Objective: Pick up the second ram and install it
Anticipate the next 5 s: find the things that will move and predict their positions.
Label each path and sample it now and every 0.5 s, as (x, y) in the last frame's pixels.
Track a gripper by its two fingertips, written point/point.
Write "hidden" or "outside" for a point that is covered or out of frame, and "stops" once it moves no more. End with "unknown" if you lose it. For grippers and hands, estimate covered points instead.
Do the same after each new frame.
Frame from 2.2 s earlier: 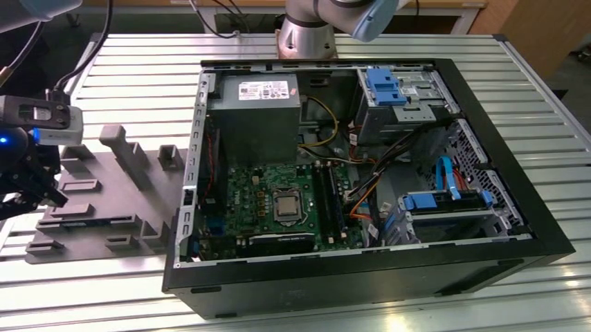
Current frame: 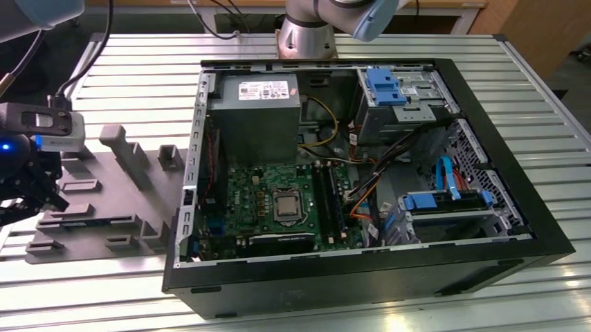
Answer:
gripper: (61, 209)/(61, 210) (61, 210)/(61, 211) (62, 212)/(61, 212) (62, 213)/(62, 213) (64, 214)/(64, 215) (65, 215)/(65, 216) (66, 216)/(66, 217) stops

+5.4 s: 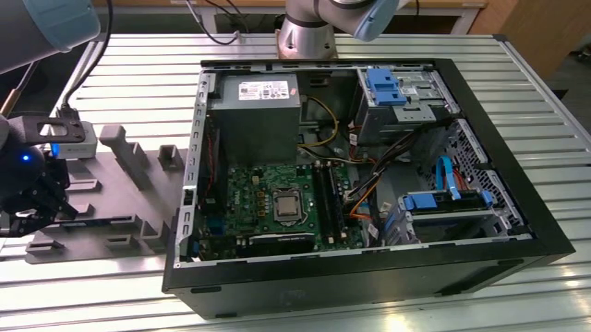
gripper: (70, 218)/(70, 219) (70, 218)/(70, 219) (73, 211)/(67, 226) (74, 209)/(66, 229) (75, 209)/(66, 229) (76, 210)/(67, 230) stops

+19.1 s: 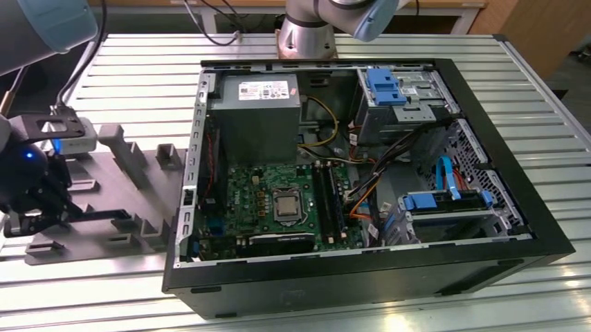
dark RAM stick: (79, 217) (78, 215) (76, 213) (75, 212) (73, 210) (70, 208) (67, 205) (65, 202) (62, 199) (59, 197) (55, 194)
gripper: (75, 218)/(75, 219) (73, 216)/(73, 217) (73, 215)/(72, 217) (72, 215)/(71, 216) (68, 212)/(68, 213) (64, 208)/(64, 210) (61, 206)/(61, 207) (58, 203)/(58, 204) (56, 201)/(56, 202) (52, 198)/(51, 199) (48, 194)/(48, 195)

